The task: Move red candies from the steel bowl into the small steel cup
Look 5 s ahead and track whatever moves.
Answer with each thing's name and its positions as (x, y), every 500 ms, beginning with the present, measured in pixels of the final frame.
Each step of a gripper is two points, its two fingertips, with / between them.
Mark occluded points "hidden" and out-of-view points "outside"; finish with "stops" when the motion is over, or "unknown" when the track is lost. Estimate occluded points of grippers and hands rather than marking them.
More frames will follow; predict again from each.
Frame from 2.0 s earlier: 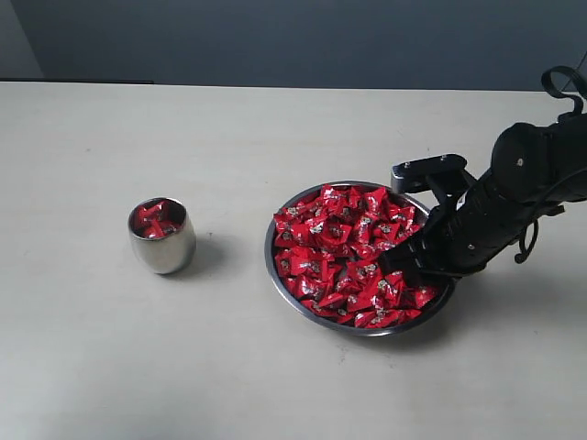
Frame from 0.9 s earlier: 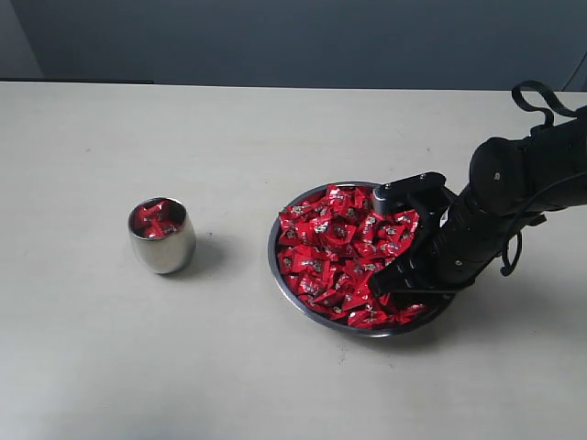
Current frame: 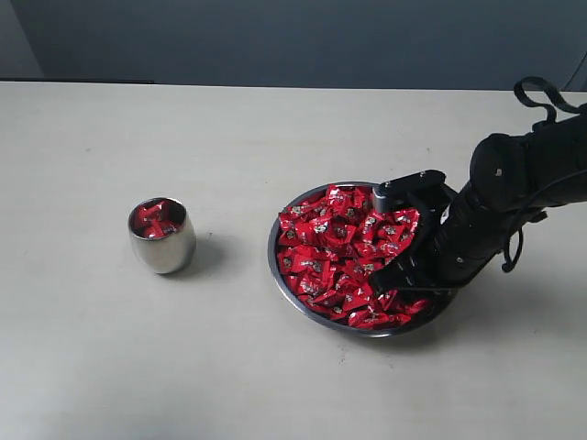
red wrapped candy: (380, 284) (377, 236) (371, 190) (309, 182) (247, 174) (189, 177) (159, 189) (159, 190) (160, 191) (153, 200) (152, 203)
robot's right gripper: (406, 298)/(418, 293) (399, 242)/(412, 237) (390, 189)/(403, 185) (348, 195)/(360, 191) (259, 179)/(269, 174) (169, 194)/(179, 187) (151, 202)/(161, 195) (153, 205)/(162, 198) (155, 200)/(165, 194) (152, 210)/(162, 203) (147, 209)/(158, 202)

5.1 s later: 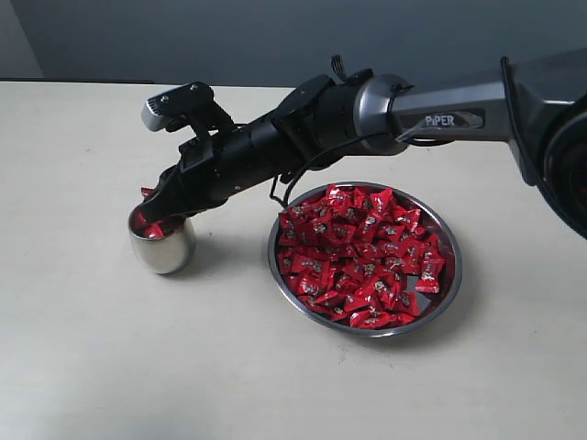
red wrapped candy: (152, 202) (158, 212) stops
robot's right gripper: (147, 209)/(158, 202) (140, 213)/(163, 199) (156, 205)/(179, 189) (149, 180)/(173, 164) (270, 95)/(294, 82) (315, 106)/(338, 98) (397, 185)/(421, 179) (398, 192)/(422, 187) (390, 240)/(420, 233) (384, 244)/(414, 238) (384, 248)/(414, 242)

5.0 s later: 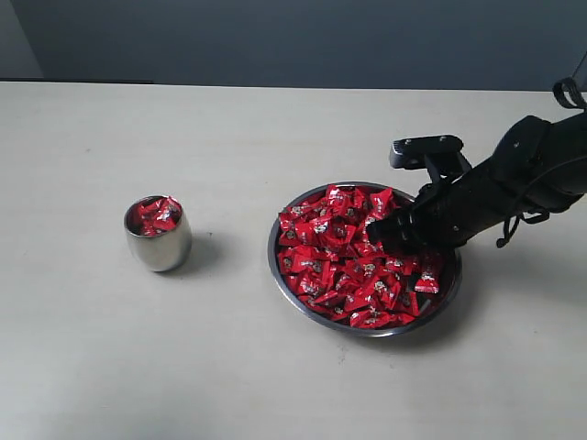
red wrapped candy: (366, 250) (364, 250) (361, 249) (358, 250) (354, 252) (351, 251) (352, 240) (353, 229) (344, 202) (335, 174) (304, 152)
robot's right gripper: (385, 248)/(414, 242) (370, 237)/(399, 233) (367, 244)/(396, 240) (354, 257)/(382, 251) (359, 258)/(373, 255) (360, 259)/(373, 256) (358, 233)/(372, 229) (363, 225)/(377, 221) (366, 182)/(380, 177) (360, 161)/(375, 157) (298, 142)/(311, 138)

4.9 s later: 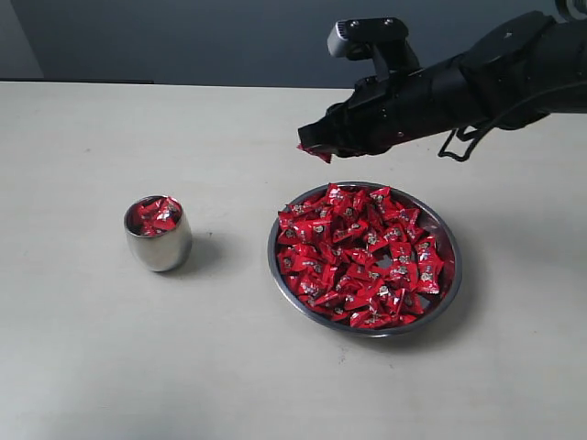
red wrapped candy: (316, 151) (227, 157) (162, 182) (158, 194) (154, 205) (150, 216) stops
robot's right gripper: (308, 144)/(321, 140) (221, 148)/(234, 143) (153, 176)/(166, 169) (135, 207)/(148, 198) (141, 210)/(153, 201) (137, 210)/(159, 195) (129, 168)/(152, 153) (198, 52)/(211, 47) outside outside outside

